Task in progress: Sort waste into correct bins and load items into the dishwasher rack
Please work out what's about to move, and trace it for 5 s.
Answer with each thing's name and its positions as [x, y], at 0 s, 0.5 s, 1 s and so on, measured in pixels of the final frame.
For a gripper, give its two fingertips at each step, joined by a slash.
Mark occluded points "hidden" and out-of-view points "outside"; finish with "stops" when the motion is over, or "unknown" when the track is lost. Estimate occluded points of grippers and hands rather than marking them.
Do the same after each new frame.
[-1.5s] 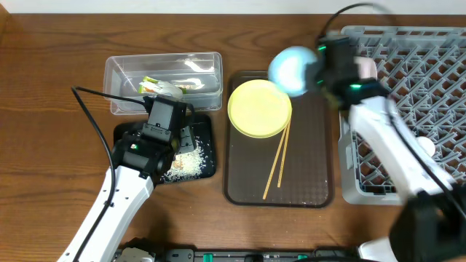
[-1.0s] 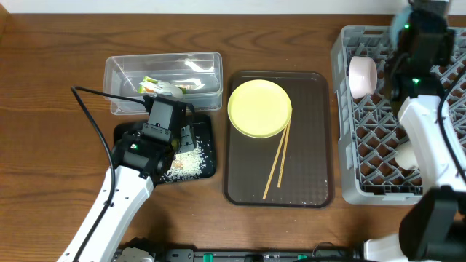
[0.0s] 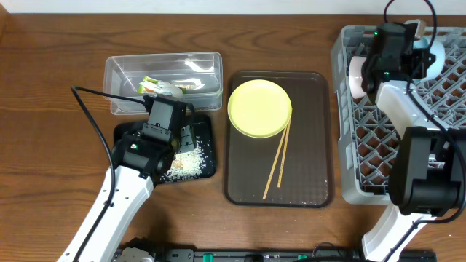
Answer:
light blue bowl: [428, 58] [416, 64] [403, 70] [396, 74] stops
wooden chopstick: [285, 148] [285, 148] [285, 148] [286, 148] [289, 149] [322, 121] [358, 130] [361, 147] stops
robot's right gripper: [431, 59]/[431, 59] [392, 63]/[411, 62] [331, 89]/[351, 89] [280, 157]/[298, 155] [289, 162]/[291, 162] [319, 136]/[319, 136] [363, 142]/[363, 142] [346, 132]/[362, 134] [272, 147]/[290, 145] [261, 164]/[278, 165] [265, 163]/[276, 164]

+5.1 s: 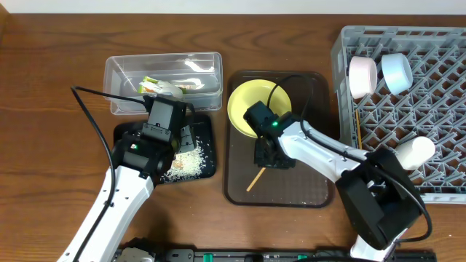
yellow plate: [259, 108] [260, 107] [260, 106] [261, 106] [261, 106] [261, 106] [261, 108] [262, 114] [264, 118] [267, 120] [275, 121]
wooden chopstick: [271, 158] [297, 145] [322, 133] [347, 131] [359, 144] [359, 149] stops
robot's right gripper: [265, 162]/[277, 164] [272, 162]/[272, 162] [305, 151]/[305, 151] [356, 132]/[356, 132] [355, 139]/[368, 140] [326, 97]/[342, 96] [289, 117]/[300, 118] [292, 119]/[292, 119] [298, 122]/[298, 122] [297, 123]/[298, 123] [300, 128]/[300, 128]

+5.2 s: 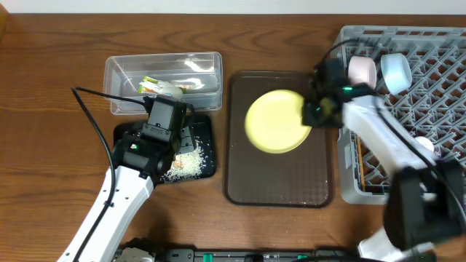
yellow plate: [278, 121] [380, 87] [399, 111] [390, 132] [390, 131] stops
robot's left gripper: [164, 135]/[187, 131] [163, 135]/[187, 131] [163, 135]/[187, 131] [162, 133]/[190, 129] [161, 140]/[191, 138] [154, 161]/[189, 161] [149, 168]/[185, 168] stops
robot's right gripper: [314, 116]/[314, 116] [420, 88]/[420, 88] [446, 102]/[446, 102] [378, 98]/[407, 98] [350, 115]/[370, 116] [330, 143]/[366, 145] [338, 148]/[376, 147] [338, 159]/[376, 160] [345, 147]/[388, 141] [337, 151]/[376, 147] [337, 151]/[377, 147]

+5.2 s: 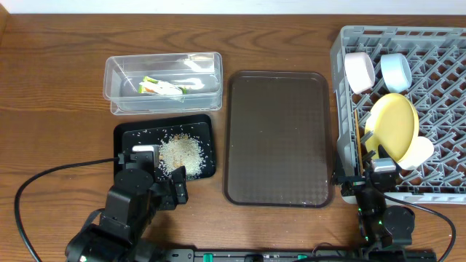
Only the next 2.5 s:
robot's left gripper: [148, 168]/[185, 169] [135, 167]/[172, 164] [132, 153]/[166, 151] [134, 146]/[170, 148] stops

